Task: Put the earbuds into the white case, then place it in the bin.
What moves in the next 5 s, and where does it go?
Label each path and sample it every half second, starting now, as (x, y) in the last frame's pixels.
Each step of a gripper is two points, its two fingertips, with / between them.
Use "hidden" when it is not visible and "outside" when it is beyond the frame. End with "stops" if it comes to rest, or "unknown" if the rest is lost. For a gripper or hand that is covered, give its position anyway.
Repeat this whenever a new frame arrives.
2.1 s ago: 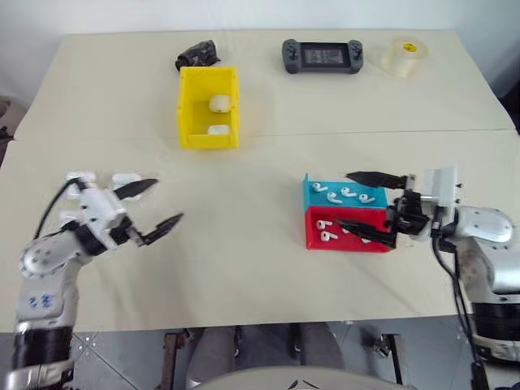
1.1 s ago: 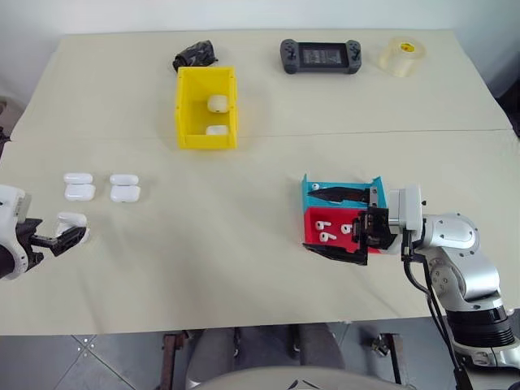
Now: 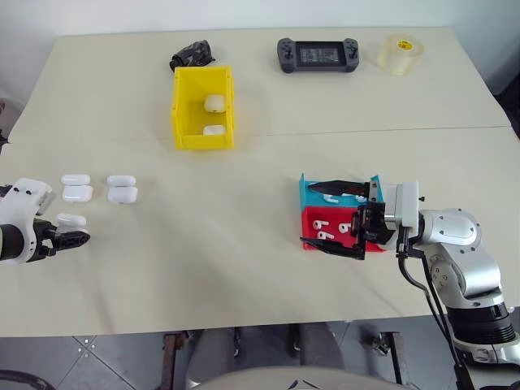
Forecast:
white earbud charging case: (71, 228) (185, 206) (280, 227) (293, 241) (297, 246) (296, 248) (295, 248) (294, 247) (294, 246) (293, 230) (295, 208)
white earbud: hidden (370, 237) (372, 239) (374, 240) (375, 240) (375, 240) (374, 239) (373, 238) (372, 236) (358, 197) (342, 133)
white earbud: (362, 198) (366, 199) (370, 200) (372, 201) (373, 201) (373, 201) (373, 201) (373, 201) (373, 201) hidden hidden
left gripper: (55, 227)/(90, 236) (180, 196)/(201, 224) (283, 209)/(292, 251) (296, 222)/(303, 264) (301, 226)/(307, 269) (300, 228)/(305, 271) (299, 229)/(305, 271) (299, 227)/(305, 270) (298, 225)/(304, 268) (295, 212)/(305, 254) (293, 191)/(308, 234)
right gripper: (307, 186)/(299, 238) (338, 180)/(324, 232) (402, 208)/(382, 254) (385, 227)/(376, 272) (376, 227)/(373, 264) (372, 228)/(373, 256) (367, 227)/(371, 250) (366, 228)/(369, 245) (364, 230)/(367, 241) (355, 189)/(354, 199) (347, 121)/(340, 131)

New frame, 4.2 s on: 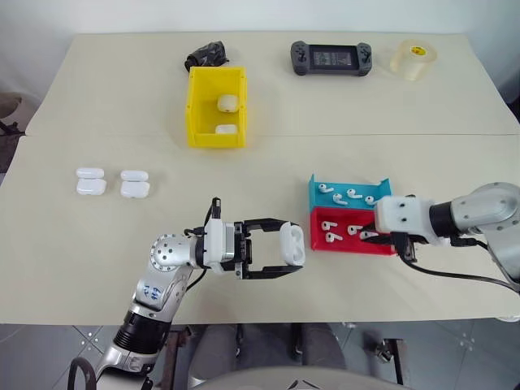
white earbud charging case: (292, 244) (294, 221) (296, 200) (297, 187) (298, 180) (297, 182) (295, 184) (300, 192) (307, 197) (304, 198) (301, 201)
white earbud: (367, 235) (352, 171) (332, 138) (317, 151) (307, 161) (306, 166) (305, 172) (304, 178) hidden hidden hidden
left gripper: (297, 224)/(303, 266) (295, 203)/(306, 246) (294, 182)/(310, 225) (294, 173)/(312, 213) (294, 167)/(313, 208) (293, 169)/(311, 210) (293, 171)/(309, 213) (299, 175)/(309, 221) (307, 177)/(310, 224) (304, 178)/(309, 224) (302, 181)/(309, 225)
right gripper: (360, 229)/(362, 240) (352, 162)/(348, 172) (337, 125)/(329, 136) (321, 138)/(314, 150) (312, 149)/(304, 160) (310, 155)/(303, 167) (309, 162)/(303, 174) (304, 171)/(294, 199) (305, 173)/(291, 221) (324, 175)/(312, 212) (327, 187)/(321, 203)

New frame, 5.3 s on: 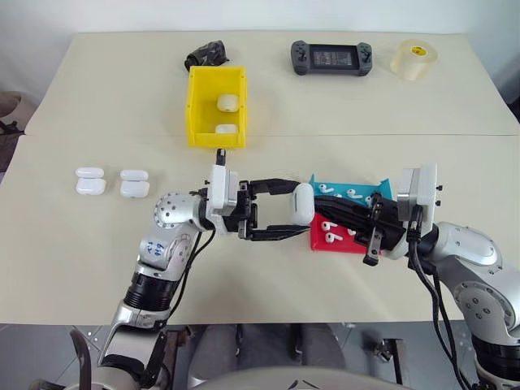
white earbud charging case: (302, 204) (301, 206) (301, 206) (299, 205) (299, 205) (287, 208) (281, 214) (281, 216) (283, 214) stops
white earbud: hidden hidden hidden (302, 194) (303, 196) (292, 199) (286, 205) (286, 207) (288, 205) stops
left gripper: (304, 184)/(310, 227) (303, 188)/(307, 226) (303, 188)/(307, 226) (301, 188)/(307, 226) (301, 188)/(308, 226) (287, 192)/(299, 231) (280, 198)/(295, 239) (280, 200)/(297, 242) (281, 199)/(299, 240) stops
right gripper: (310, 197)/(308, 202) (303, 203)/(301, 207) (318, 206)/(317, 209) (300, 198)/(298, 202) (310, 193)/(309, 197) (352, 178)/(345, 193) (374, 170)/(360, 198) (377, 167)/(366, 200) (373, 176)/(369, 203) (370, 184)/(372, 203) (369, 187)/(371, 202)

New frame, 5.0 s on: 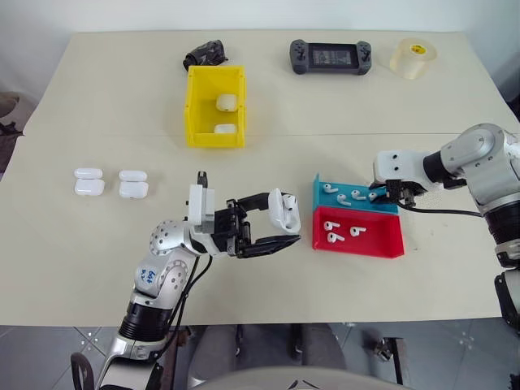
white earbud charging case: (284, 211) (285, 208) (285, 207) (286, 206) (286, 206) (286, 206) (285, 206) (285, 196) (290, 180) (289, 180) (286, 186)
white earbud: (289, 202) (290, 198) (290, 197) (291, 197) (291, 196) (291, 196) (290, 196) (290, 186) (295, 171) (293, 171) (290, 177)
white earbud: (358, 196) (358, 196) (358, 196) (358, 196) (358, 196) (358, 196) (358, 195) (351, 168) (329, 153) (313, 164) (301, 181)
left gripper: (283, 196)/(301, 237) (284, 193)/(301, 234) (284, 192)/(301, 233) (284, 191)/(302, 232) (284, 190)/(302, 232) (284, 190)/(302, 232) (283, 190)/(301, 232) (283, 180)/(301, 221) (287, 167)/(307, 203) (286, 168)/(305, 202) (283, 172)/(298, 206)
right gripper: (369, 187)/(371, 202) (368, 192)/(368, 198) (366, 188)/(366, 198) (355, 187)/(355, 202) (352, 186)/(350, 206) (354, 185)/(354, 202) (355, 188)/(354, 199) (349, 163)/(346, 174) (331, 144)/(323, 155) (325, 152)/(314, 166) (327, 165)/(316, 183)

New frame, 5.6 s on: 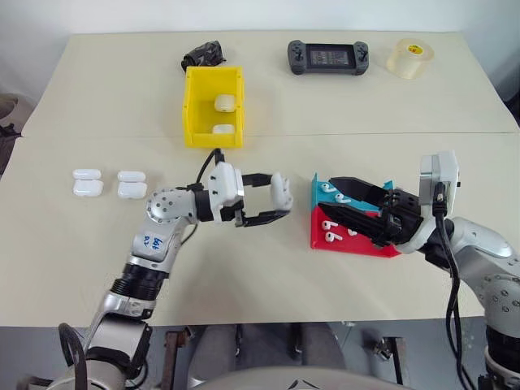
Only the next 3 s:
white earbud charging case: (281, 193) (283, 213) (279, 201) (253, 133) (218, 84) (213, 117) (218, 118)
left gripper: (279, 177)/(290, 211) (285, 198)/(288, 230) (279, 187)/(286, 218) (246, 123)/(266, 146) (215, 75)/(241, 93) (225, 120)/(248, 156) (185, 197)/(201, 238)
right gripper: (329, 180)/(318, 204) (286, 203)/(285, 207) (300, 213)/(298, 218) (350, 188)/(339, 204) (360, 169)/(334, 202) (356, 166)/(331, 201) (357, 176)/(338, 214)

